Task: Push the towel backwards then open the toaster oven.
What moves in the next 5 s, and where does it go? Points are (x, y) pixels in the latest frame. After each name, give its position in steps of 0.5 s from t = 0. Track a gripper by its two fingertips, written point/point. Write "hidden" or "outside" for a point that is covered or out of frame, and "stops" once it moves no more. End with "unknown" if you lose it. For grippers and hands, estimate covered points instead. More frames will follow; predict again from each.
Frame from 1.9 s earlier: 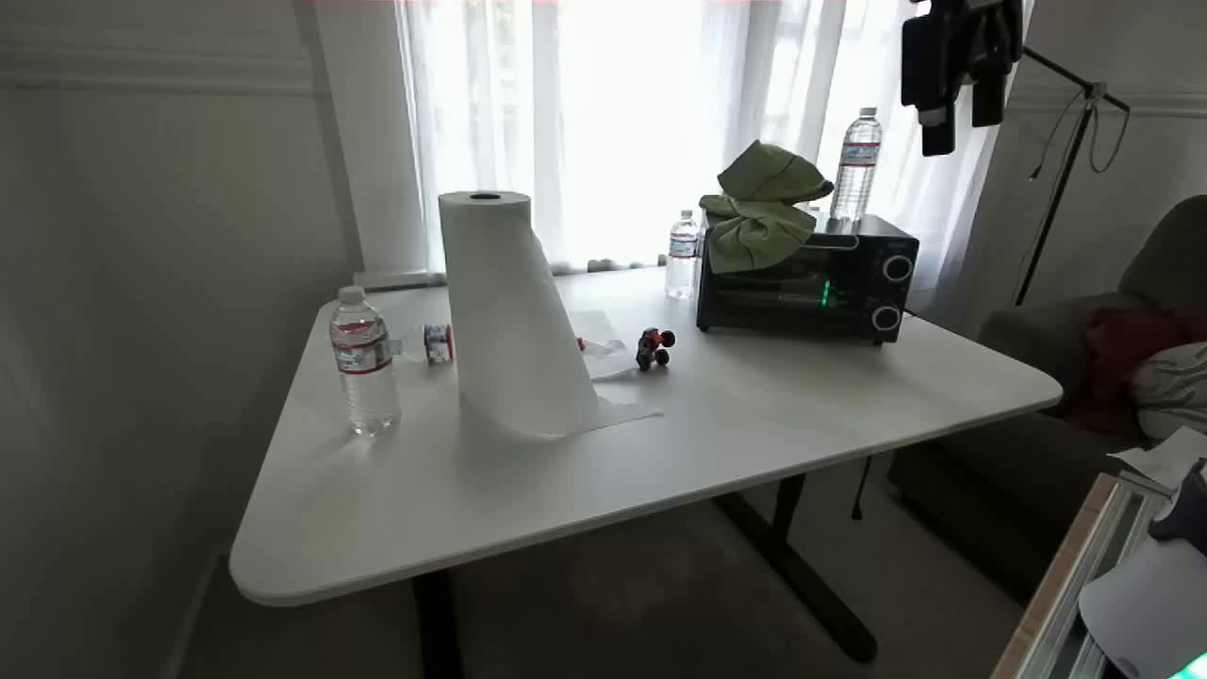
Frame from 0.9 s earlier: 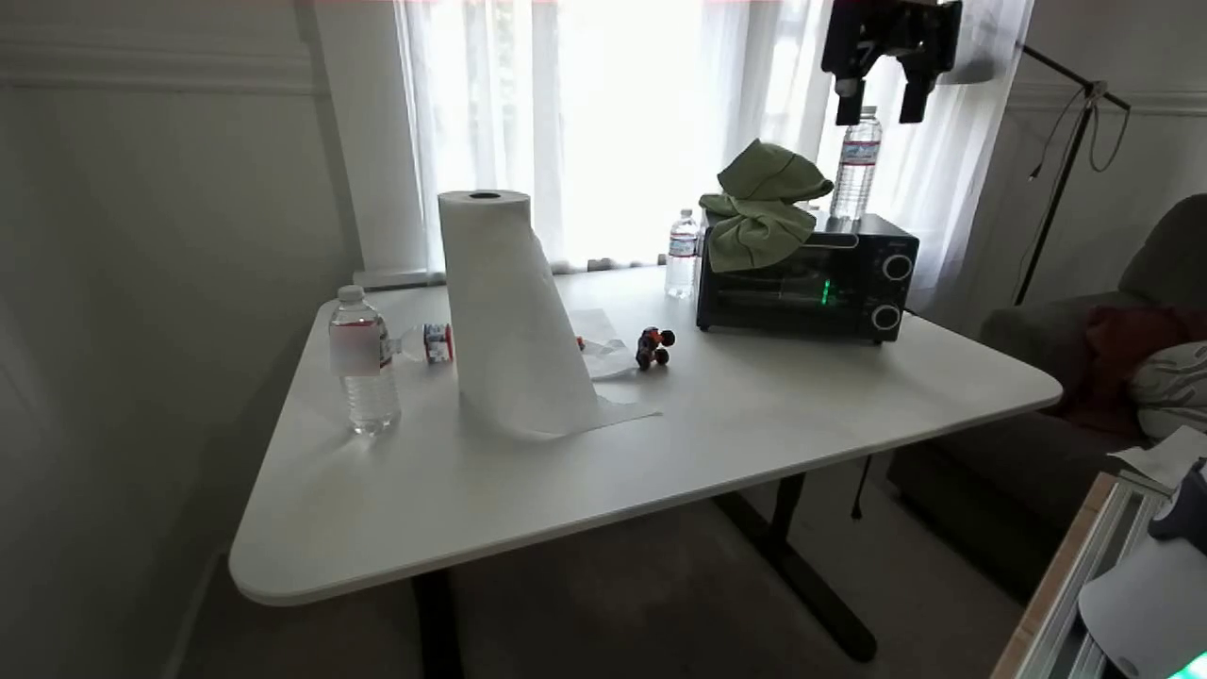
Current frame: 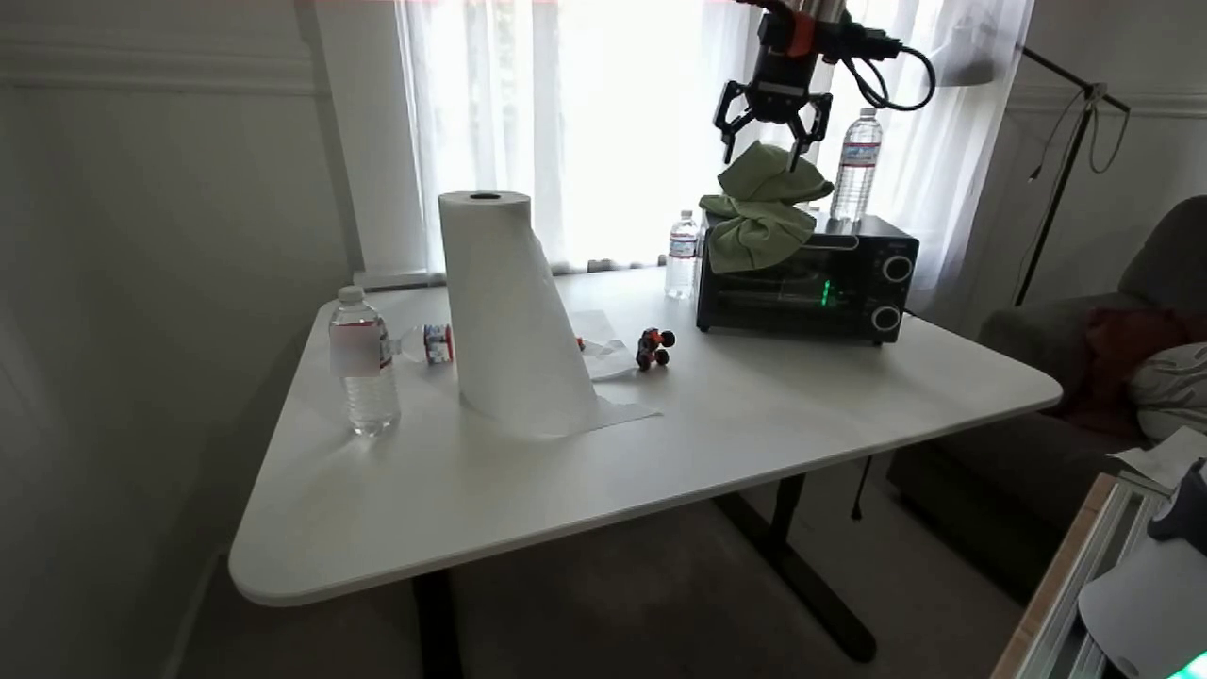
gripper: (789, 170)/(730, 163) (785, 171)/(727, 165) (780, 201)/(725, 198) (778, 216)/(727, 215) (774, 225)/(740, 227) (761, 222)/(754, 222) (751, 203)/(746, 202) (742, 181)/(738, 180) (741, 194)/(737, 193) (749, 199)/(730, 189) (785, 171)/(737, 159)

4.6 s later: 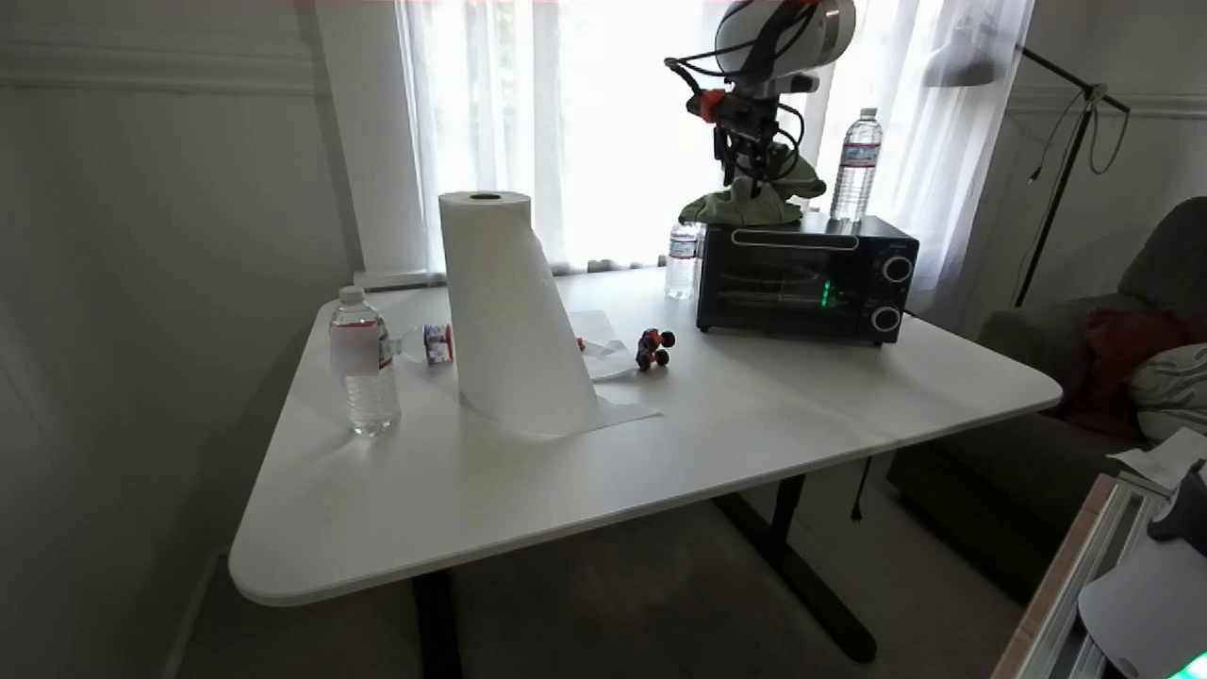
toaster oven glass door: (786, 281) (786, 281) (786, 281) (786, 281) (786, 281) (786, 281) (786, 283) (788, 287) (789, 298) (791, 312) (792, 327)
gripper: (754, 194)/(730, 183) (793, 170)/(742, 160) (823, 193)/(768, 191) (822, 193)/(767, 192) (813, 214)/(770, 215) (792, 227)/(777, 228) (788, 234)/(788, 234) (803, 248)/(803, 248) (811, 266)/(810, 267) (803, 298)/(803, 299) (804, 301)/(803, 301)

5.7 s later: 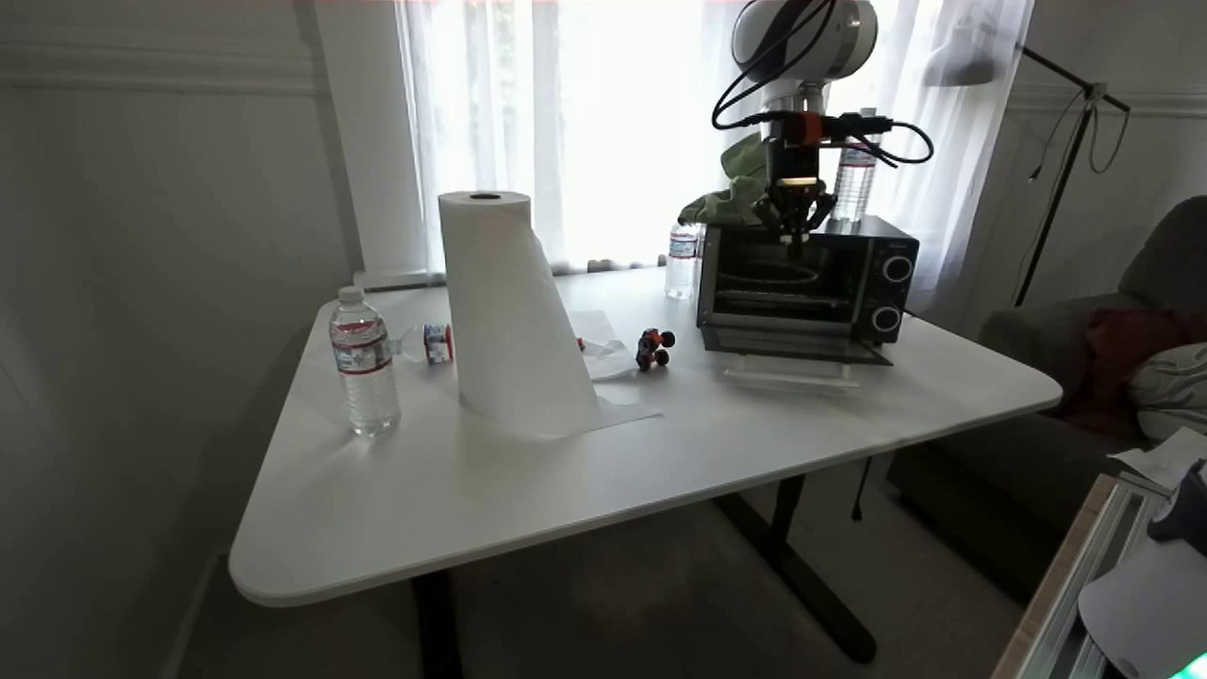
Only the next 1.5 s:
gripper: (797, 259)/(797, 259) (797, 222)/(787, 222) (844, 193)/(802, 192) (897, 174)/(834, 172)

